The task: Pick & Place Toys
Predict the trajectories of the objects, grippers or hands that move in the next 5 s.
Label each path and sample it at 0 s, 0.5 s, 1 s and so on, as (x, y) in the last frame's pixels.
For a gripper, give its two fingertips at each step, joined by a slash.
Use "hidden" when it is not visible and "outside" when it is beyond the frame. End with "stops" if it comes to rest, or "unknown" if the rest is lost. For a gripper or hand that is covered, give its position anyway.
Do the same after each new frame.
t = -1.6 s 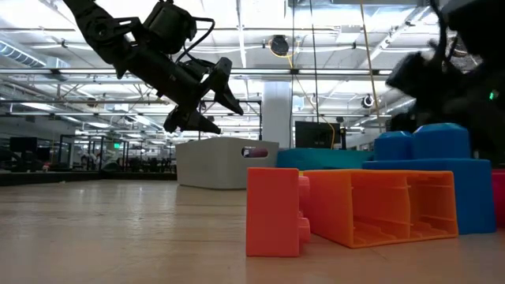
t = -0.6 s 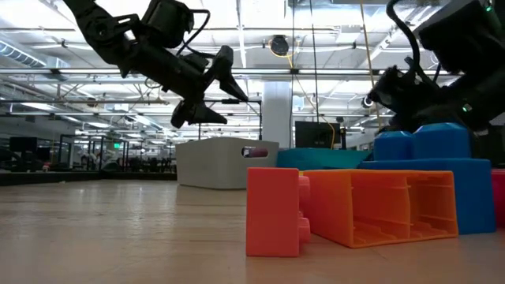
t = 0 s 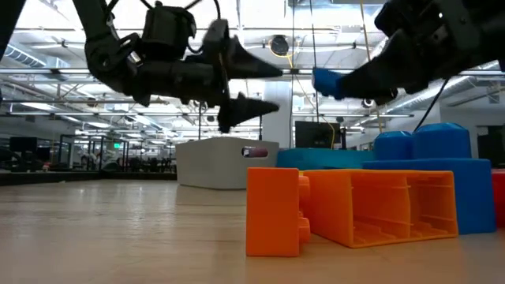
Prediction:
small blue brick: (330, 84) (330, 68) (330, 53) (315, 56) (289, 72) (262, 88) hidden hidden hidden hidden hidden
robot's left gripper: (277, 108)/(281, 75) (333, 83)/(349, 54) (338, 92)/(356, 70) (337, 62)/(352, 25) (336, 67)/(349, 36) (303, 82)/(312, 72) (213, 131)/(227, 129) (214, 136)/(232, 132) (215, 136)/(233, 131) (225, 129)/(242, 122) (228, 127)/(246, 118)
robot's right gripper: (335, 101)/(331, 106) (332, 102)/(328, 107) (331, 80)/(327, 86) (340, 75)/(333, 81) (339, 75)/(333, 81) (335, 79)/(329, 86) (336, 86)/(328, 98) (324, 159)/(322, 156) (329, 183)/(320, 183) (334, 147)/(324, 150) (334, 191)/(323, 186)

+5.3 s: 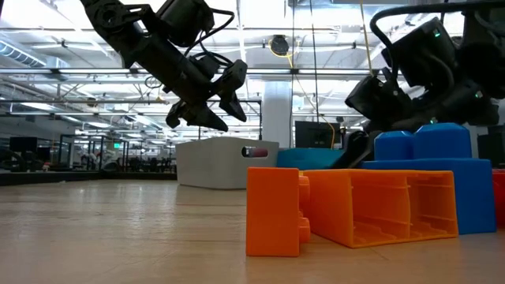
dark green brick: hidden hidden (316, 105) (320, 68) (323, 58) (318, 56) (271, 84) hidden hidden hidden hidden
robot's left gripper: (229, 127)/(246, 118) (230, 128)/(247, 118) (265, 102)/(276, 84) (280, 60)/(285, 37) (317, 68)/(327, 48) (323, 61)/(327, 52) (272, 73)/(278, 69) (227, 124)/(234, 122) (220, 124)/(245, 114) (234, 122)/(260, 101) (244, 118)/(268, 92)
robot's right gripper: (329, 200)/(319, 193) (325, 195)/(321, 192) (317, 141)/(316, 142) (325, 71)/(324, 73) (326, 68)/(325, 70) (327, 69)/(325, 72) (337, 69)/(330, 77) stops

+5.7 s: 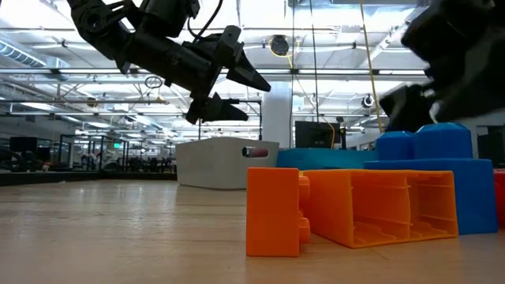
light green block: hidden hidden hidden hidden (346, 56) (346, 53) (346, 54) (306, 75) (253, 111) (255, 155) (255, 155)
robot's left gripper: (249, 116)/(270, 88) (249, 116)/(270, 88) (249, 116)/(270, 88) (264, 93)/(282, 57) (278, 60)/(297, 25) (325, 60)/(353, 35) (331, 57)/(346, 42) (315, 57)/(324, 51) (239, 105)/(249, 103) (232, 129)/(252, 119) (233, 128)/(254, 116)
robot's right gripper: (422, 133)/(380, 146) (429, 224)/(381, 218) (381, 216)/(368, 213) (358, 139)/(352, 137) (344, 79)/(339, 83) (348, 78)/(342, 82) (348, 77)/(342, 81) (351, 72)/(341, 81) (364, 68)/(352, 79) (362, 67)/(350, 78) (391, 49)/(368, 70)

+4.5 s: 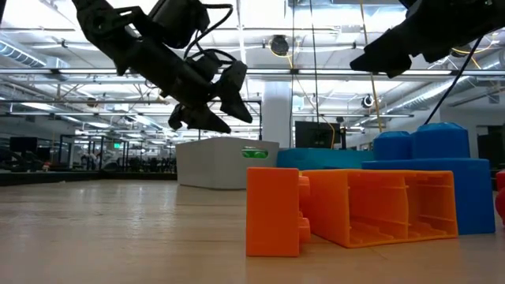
large hollow orange block: (377, 207) (377, 207) (376, 207) (376, 207) (364, 206) stops
large blue block: (428, 181) (427, 181) (427, 181) (427, 181) (416, 181) stops
robot's left gripper: (232, 129)/(252, 119) (233, 128)/(254, 116) (239, 119)/(260, 103) (246, 119)/(267, 97) (246, 119)/(267, 97) (247, 118)/(267, 97) (247, 118)/(267, 97) (247, 118)/(267, 97) (247, 119)/(268, 97) (269, 90)/(283, 57) (315, 71)/(336, 29)
robot's right gripper: (362, 67)/(350, 78) (391, 49)/(368, 70) outside outside outside/(479, 204) outside/(459, 207) (436, 187)/(391, 181) (403, 221)/(367, 201) (387, 212)/(371, 204) (382, 142)/(370, 140) (364, 88)/(363, 88)

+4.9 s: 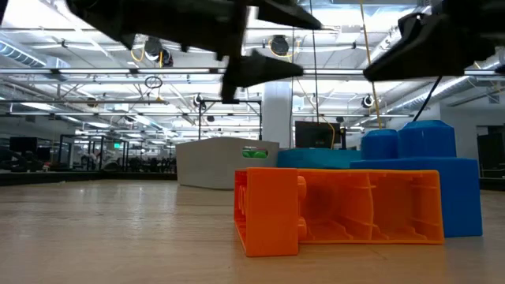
small red block: hidden hidden hidden hidden hidden (296, 137) (291, 87) (272, 52) (271, 39) (273, 29) (274, 22)
robot's left gripper: (302, 69)/(319, 25) (322, 65)/(341, 24) (293, 88)/(310, 63) (268, 123)/(284, 104) (265, 126)/(281, 110) (267, 125)/(282, 108) (275, 107)/(288, 89) (284, 57)/(296, 39) (285, 50)/(296, 31) (287, 51)/(297, 32) (289, 61)/(298, 42)
robot's right gripper: (366, 93)/(363, 91) (362, 88)/(360, 87) (313, 105)/(313, 106) (296, 147)/(295, 145) (291, 188)/(288, 183) (285, 149)/(284, 147) (277, 91)/(276, 95) (259, 45)/(257, 50) (260, 30)/(259, 36) (261, 26)/(259, 32) (265, 18)/(263, 24)

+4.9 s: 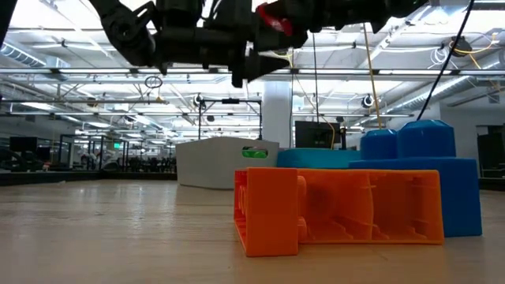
small red block: (274, 21) (275, 29) (276, 37) (277, 44) hidden hidden hidden hidden hidden hidden hidden
orange studded brick: (269, 211) (269, 211) (269, 211) (269, 211) (269, 211) (269, 211) (255, 211) (220, 210) stops
large hollow orange block: (364, 206) (364, 206) (364, 206) (364, 206) (364, 206) (364, 206) (358, 206) (344, 206) stops
large blue block: (416, 181) (416, 181) (416, 181) (416, 181) (416, 181) (416, 181) (408, 180) (389, 179) (410, 178) (430, 177) (458, 178)
robot's left gripper: (289, 59)/(297, 39) (289, 57)/(298, 37) (289, 56)/(297, 37) (290, 56)/(294, 47) (238, 127)/(245, 124) (212, 150)/(237, 143) (234, 142)/(256, 126) (249, 127)/(269, 106) (252, 124)/(272, 101) (254, 123)/(274, 99) (255, 120)/(275, 96)
robot's right gripper: (265, 18)/(263, 25) (268, 29)/(266, 35) (270, 33)/(268, 40) (268, 42)/(266, 50) (312, 29)/(303, 48) (351, 48)/(326, 68) (465, 102)/(383, 118) (403, 206)/(344, 176) (380, 138)/(367, 130) (395, 183)/(390, 180) (428, 199)/(399, 195)

